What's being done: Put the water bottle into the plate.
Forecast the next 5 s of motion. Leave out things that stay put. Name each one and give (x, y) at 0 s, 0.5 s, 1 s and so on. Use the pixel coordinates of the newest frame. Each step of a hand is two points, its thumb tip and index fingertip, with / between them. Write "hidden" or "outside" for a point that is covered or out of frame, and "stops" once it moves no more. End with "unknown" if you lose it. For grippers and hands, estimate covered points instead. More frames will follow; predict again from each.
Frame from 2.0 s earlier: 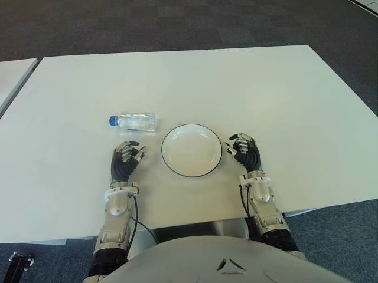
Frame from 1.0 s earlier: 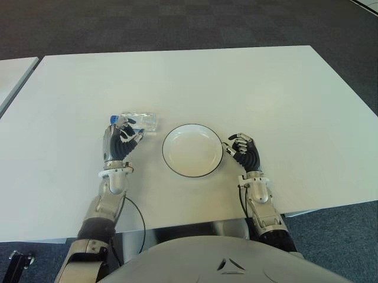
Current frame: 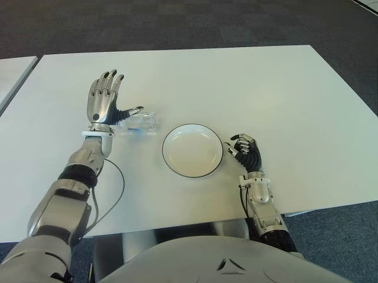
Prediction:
clear water bottle with blue cap: (134, 122) (134, 122) (134, 122) (135, 123) (134, 123) (131, 122) (129, 121) (128, 121) (128, 122) stops
left robot hand: (143, 108)/(123, 75) (150, 115)/(138, 83) (153, 127)/(148, 97) (153, 136)/(151, 109) (153, 135)/(150, 110) (152, 130)/(144, 108) (150, 124)/(139, 106) (149, 123)/(137, 106) (147, 122)/(134, 107) (144, 124)/(134, 106) (142, 126)/(133, 106)

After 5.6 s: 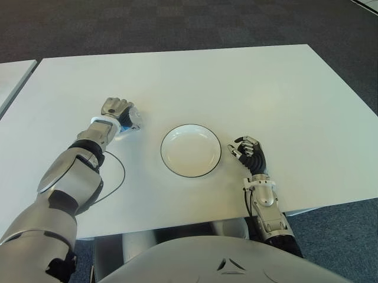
clear water bottle with blue cap: (123, 121) (123, 122) (122, 122) (125, 116) (131, 103) (139, 91) (154, 90) (169, 101) (177, 119) (186, 136) (192, 145)
left robot hand: (139, 128)/(133, 105) (140, 127)/(131, 105) (141, 126)/(130, 105) (145, 120)/(133, 98) (151, 108)/(139, 84) (159, 98)/(148, 70) (173, 101)/(165, 70) (186, 114)/(181, 82) (192, 133)/(191, 103) (198, 152)/(200, 123) (204, 162)/(209, 136)

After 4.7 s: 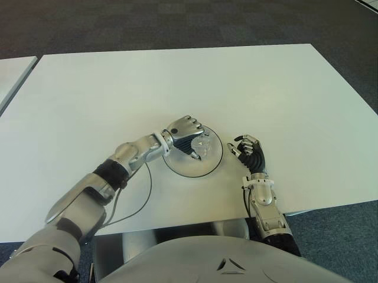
clear water bottle with blue cap: (190, 143) (193, 146) (194, 149) (193, 149) stops
left robot hand: (200, 159)/(204, 131) (206, 165)/(212, 138) (206, 168)/(215, 143) (204, 170)/(220, 144) (204, 171)/(226, 143) (203, 172)/(223, 144) (204, 172)/(222, 145) (205, 171)/(222, 143) (206, 167)/(222, 136) (207, 161)/(222, 129) (207, 154)/(221, 119)

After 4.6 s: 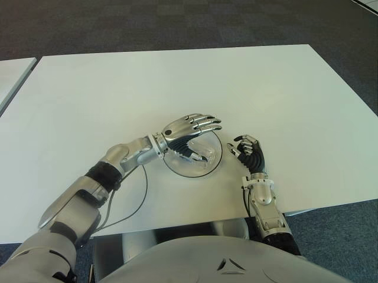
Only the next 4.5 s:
left robot hand: (207, 160)/(221, 128) (207, 152)/(221, 116) (200, 137)/(206, 96) (177, 142)/(176, 102) (171, 134)/(162, 95) (164, 129)/(150, 93) (156, 130)/(142, 101) (148, 131)/(133, 108) (149, 134)/(132, 115) (153, 135)/(137, 119)

